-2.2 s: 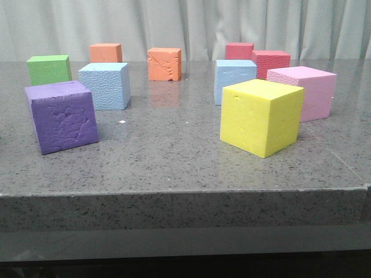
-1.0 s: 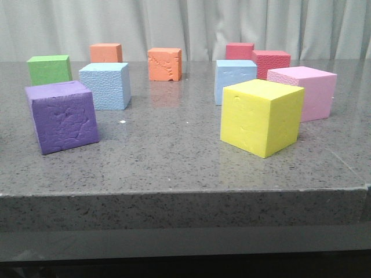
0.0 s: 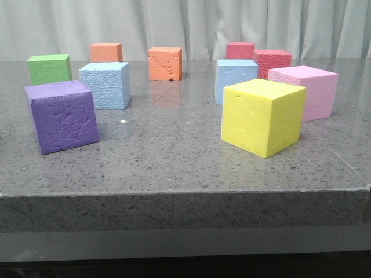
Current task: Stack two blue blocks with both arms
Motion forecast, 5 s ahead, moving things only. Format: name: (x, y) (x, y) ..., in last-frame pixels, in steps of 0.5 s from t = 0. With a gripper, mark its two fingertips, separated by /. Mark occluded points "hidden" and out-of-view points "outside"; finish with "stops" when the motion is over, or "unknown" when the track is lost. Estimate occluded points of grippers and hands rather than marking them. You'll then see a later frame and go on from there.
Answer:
smooth light blue block: (235, 82) (235, 82) (235, 82) (235, 82) (235, 82) (235, 82) (235, 82) (235, 82) (237, 81) (223, 71) (197, 65)
robot's right gripper: outside outside outside outside outside outside outside (209, 21)/(251, 30) (208, 59)/(248, 65) (213, 45)/(244, 51) (156, 38)/(191, 45)

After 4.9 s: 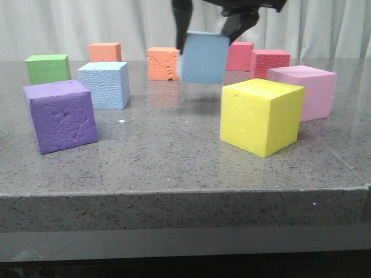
smooth light blue block: (203, 58) (173, 90) (166, 98) stops
robot's left gripper: outside outside outside outside outside outside outside outside outside (87, 19)/(128, 16) (92, 47)/(131, 46)
robot's right gripper: (171, 31)/(205, 38) (134, 71)/(171, 76) (125, 37)/(177, 48) outside outside outside outside outside stops

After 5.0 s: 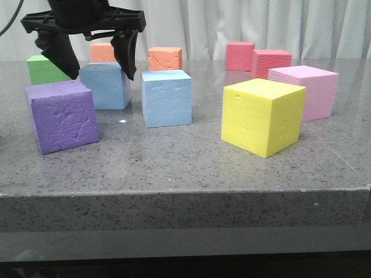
textured light blue block: (105, 86) (103, 73) (103, 44) (120, 34) (154, 48) (161, 51) stops
robot's left gripper: (92, 47)/(131, 46) (98, 35)/(125, 33) (93, 13)/(122, 12) outside (149, 3)/outside (146, 5)/outside outside outside outside outside outside

